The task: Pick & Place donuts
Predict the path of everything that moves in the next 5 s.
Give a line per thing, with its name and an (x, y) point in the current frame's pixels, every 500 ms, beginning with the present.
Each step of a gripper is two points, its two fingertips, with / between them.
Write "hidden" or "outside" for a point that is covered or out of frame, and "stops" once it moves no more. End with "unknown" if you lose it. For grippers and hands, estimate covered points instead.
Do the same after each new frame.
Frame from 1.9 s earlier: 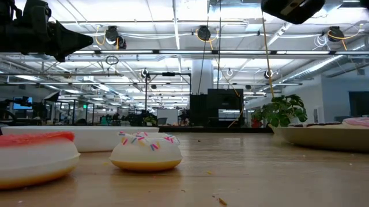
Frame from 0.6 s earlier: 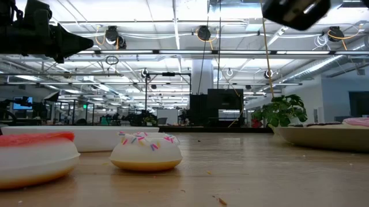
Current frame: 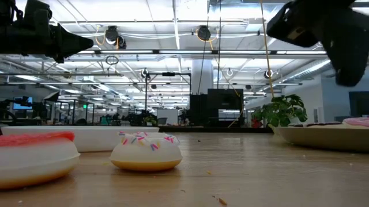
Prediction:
blue donut with white drizzle: hidden hidden hidden hidden hidden hidden (353, 106) (356, 120) (364, 121) stops
robot's right gripper: outside/(339, 74) outside/(354, 110) outside outside (355, 77)/(351, 78) (328, 49)/(327, 49) (348, 114)/(347, 114) (346, 120)/(343, 120) outside/(355, 119) outside/(348, 102) (315, 19)/(305, 26)

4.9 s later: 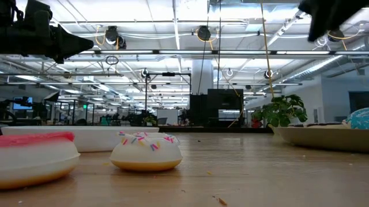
robot's left gripper: (96, 45)/(96, 44) (96, 48)/(96, 47) (95, 45)/(95, 44) (95, 44)/(95, 42) (117, 19)/(117, 19) outside outside outside outside outside outside
robot's right gripper: (323, 40)/(310, 45) (301, 4)/(301, 4) (310, 25)/(310, 25) (310, 17)/(310, 17) (310, 8)/(310, 8) (310, 16)/(310, 16) (310, 13)/(310, 13) stops

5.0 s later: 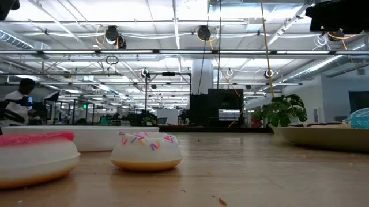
blue frosted donut: hidden hidden hidden hidden hidden (51, 20) (103, 42) (123, 114) (125, 123) (126, 130) (126, 131)
robot's left gripper: outside outside outside outside outside outside (105, 51)/(106, 48) (122, 118)/(122, 118) (126, 128)/(125, 131) (125, 126)/(125, 131) (100, 59)/(96, 38)

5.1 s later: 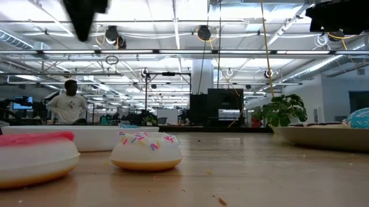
red frosted donut: (31, 159) (31, 159) (31, 159) (31, 159) (31, 159) (34, 159) (35, 159) (37, 140) (38, 108) (85, 17) (96, 19)
robot's left gripper: (80, 45)/(70, 20) (77, 39)/(59, 1) (89, 105)/(27, 78) (94, 126)/(29, 122) (78, 136)/outside (64, 172)/outside (68, 171)/outside (65, 174)/outside (47, 160)/(1, 166) (100, 37)/(90, 26) (106, 36)/(102, 31)

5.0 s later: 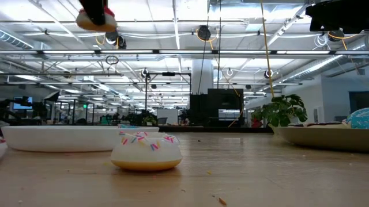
red frosted donut: (96, 19) (99, 92) (99, 111) (97, 125) (94, 128) (92, 131) stops
robot's left gripper: (106, 36)/(102, 31) (105, 104)/(101, 103) (101, 128)/(98, 130) (102, 135)/(99, 137) (101, 133)/(96, 138) (106, 120)/(100, 123) (107, 50)/(98, 30) (31, 19)/outside outside outside outside

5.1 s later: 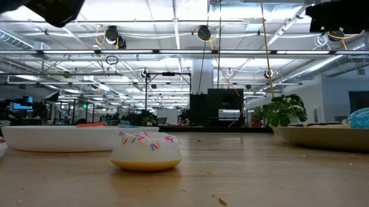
white donut with dark topping: (1, 148) (1, 148) (1, 148) (1, 148) (1, 148) (9, 104) (30, 67) (96, 69) (122, 109) (116, 131) (116, 135)
robot's left gripper: outside outside outside outside outside outside (21, 76)/(12, 60) (99, 86)/(98, 83) (115, 129)/(116, 129) (115, 145)/(117, 147) (110, 134)/(112, 136)

